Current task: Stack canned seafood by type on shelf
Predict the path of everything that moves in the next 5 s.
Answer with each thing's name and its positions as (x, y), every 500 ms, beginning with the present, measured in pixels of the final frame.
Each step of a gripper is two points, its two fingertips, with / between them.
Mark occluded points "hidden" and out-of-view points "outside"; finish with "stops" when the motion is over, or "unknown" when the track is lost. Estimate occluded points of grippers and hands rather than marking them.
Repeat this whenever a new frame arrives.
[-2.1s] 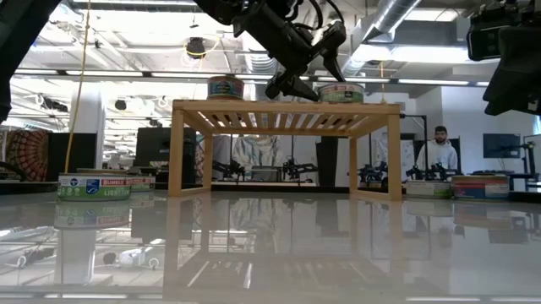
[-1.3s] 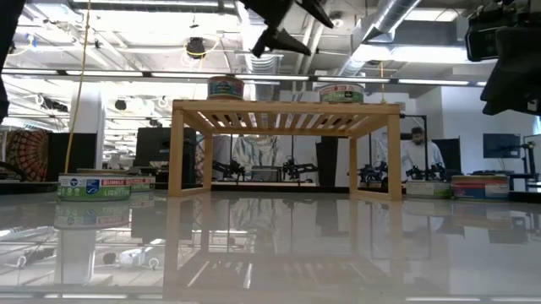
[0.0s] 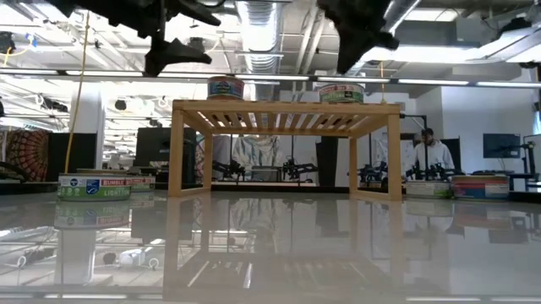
robot's left gripper: (212, 60)/(220, 27) (208, 65)/(216, 34) (208, 67)/(217, 37) (207, 68)/(217, 39) (207, 69)/(217, 40) (204, 74)/(215, 43) (201, 76)/(215, 44) (216, 40)/outside (205, 30)/outside (179, 11)/outside (182, 14)/outside
robot's right gripper: (340, 73)/(341, 74) (349, 89)/(350, 89) (359, 92)/(360, 93) (357, 87)/(357, 87) (389, 46)/(390, 46) (452, 55)/(453, 55) (538, 61)/(539, 62) outside outside outside outside

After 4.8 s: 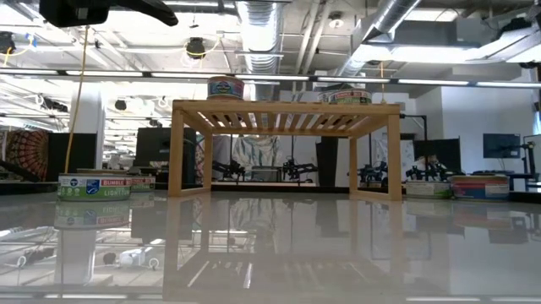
blue and pink salmon can: hidden hidden hidden hidden hidden (528, 170) (489, 178) (449, 186) (418, 193) stops
robot's left gripper: (181, 14)/outside (180, 12)/outside (177, 9)/outside (177, 9)/outside (178, 8)/outside (177, 8)/outside (168, 14)/outside (146, 29)/outside (119, 66)/(130, 30) (145, 76)/(159, 36) (220, 90)/(236, 42)
robot's right gripper: outside outside outside outside outside (515, 145)/(515, 146) (451, 99)/(451, 99) (408, 86)/(408, 87) (403, 103)/(403, 105) (518, 109)/(519, 110) outside

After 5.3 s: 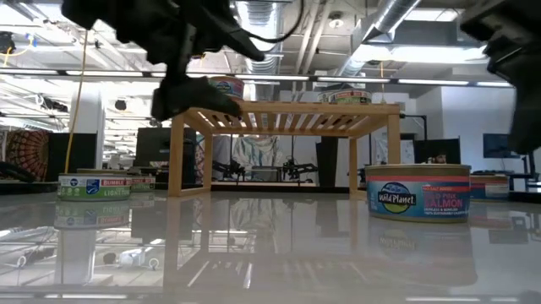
blue and pink salmon can: (418, 193) (418, 193) (418, 193) (413, 190) (406, 186) (400, 182) (394, 179) (390, 175) (380, 172) (366, 175) (349, 186)
robot's left gripper: (245, 109)/(264, 60) (271, 109)/(292, 58) (273, 113)/(295, 66) (270, 118)/(290, 71) (267, 118)/(291, 66) (271, 155)/(306, 99) (302, 192)/(342, 135) (315, 182)/(353, 130) (314, 183)/(351, 132) (312, 184)/(350, 134) (296, 200)/(337, 155)
robot's right gripper: (509, 150)/(516, 154) (460, 147)/(476, 156) (446, 148)/(475, 165) (448, 177)/(459, 183) (439, 177)/(441, 178) (432, 175)/(434, 176) (423, 169)/(424, 170) (422, 168)/(423, 169) (412, 168)/(414, 169) (389, 160)/(390, 162) (371, 151)/(372, 153)

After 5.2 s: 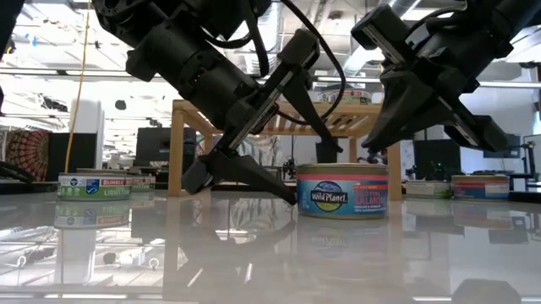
blue and pink salmon can: (342, 191) (342, 191) (341, 191) (338, 185) (341, 165) (348, 167) (362, 178) (360, 192) stops
robot's left gripper: (299, 198)/(339, 153) (299, 198)/(339, 153) (300, 198)/(339, 153) (298, 200)/(338, 156) (308, 190)/(346, 142) (304, 191)/(346, 139) (309, 188)/(348, 136) (305, 190)/(342, 144) (252, 170)/(293, 129) (216, 178)/(258, 120) (228, 177)/(267, 120)
robot's right gripper: (369, 149)/(370, 151) (380, 159)/(389, 166) (376, 169)/(391, 181) (367, 181)/(379, 190) (374, 188)/(374, 188) (364, 180)/(364, 180) (366, 163)/(366, 163) (380, 156)/(383, 159) (384, 151)/(392, 161) (355, 135)/(359, 148) (362, 150)/(363, 162)

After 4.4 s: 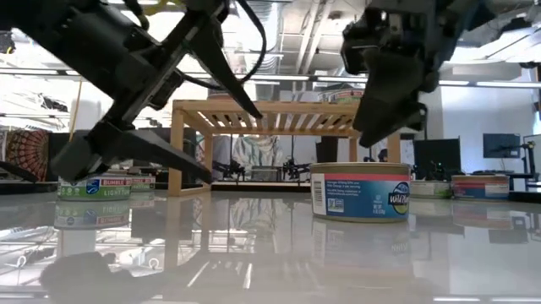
blue and pink salmon can: (360, 192) (360, 192) (347, 192) (339, 189) (332, 186) (329, 185) (329, 184) (325, 184) (321, 183) (327, 184) (314, 183)
robot's left gripper: (217, 174)/(259, 118) (227, 176)/(267, 117) (231, 177)/(270, 121) (231, 179)/(270, 122) (223, 200)/(274, 140) (260, 199)/(303, 147) (276, 186)/(314, 136) (275, 190)/(314, 139) (282, 184)/(318, 134) (270, 199)/(311, 149) (275, 193)/(315, 142)
robot's right gripper: (357, 130)/(363, 146) (361, 147)/(362, 159) (357, 168)/(357, 179) (354, 175)/(357, 178) (360, 175)/(361, 176) (363, 176)/(363, 177) (362, 173)/(363, 173) (362, 174)/(363, 175) (351, 170)/(352, 170) (366, 174)/(366, 175) (339, 156)/(340, 157)

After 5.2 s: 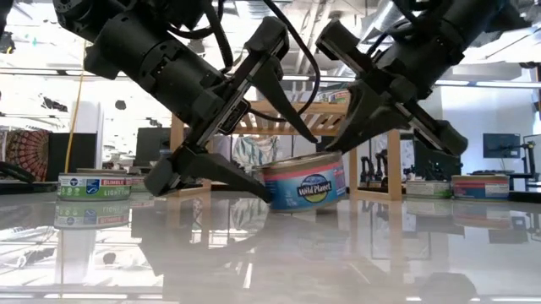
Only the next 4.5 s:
blue and pink salmon can: (304, 182) (309, 187) (313, 190) (315, 190) (317, 190) (319, 190) (320, 186) (321, 182) (319, 173) (323, 167)
robot's left gripper: (275, 193)/(315, 142) (275, 194)/(314, 143) (270, 198)/(311, 149) (276, 191)/(314, 141) (281, 186)/(318, 136) (283, 185)/(320, 135) (282, 186)/(319, 136) (280, 188)/(319, 136) (273, 195)/(313, 146) (291, 179)/(324, 131)
robot's right gripper: (334, 152)/(335, 153) (369, 176)/(370, 176) (374, 202)/(375, 202) (377, 145)/(388, 153) (350, 151)/(373, 168) (346, 176)/(361, 187) (355, 182)/(355, 182) (360, 186)/(360, 186) stops

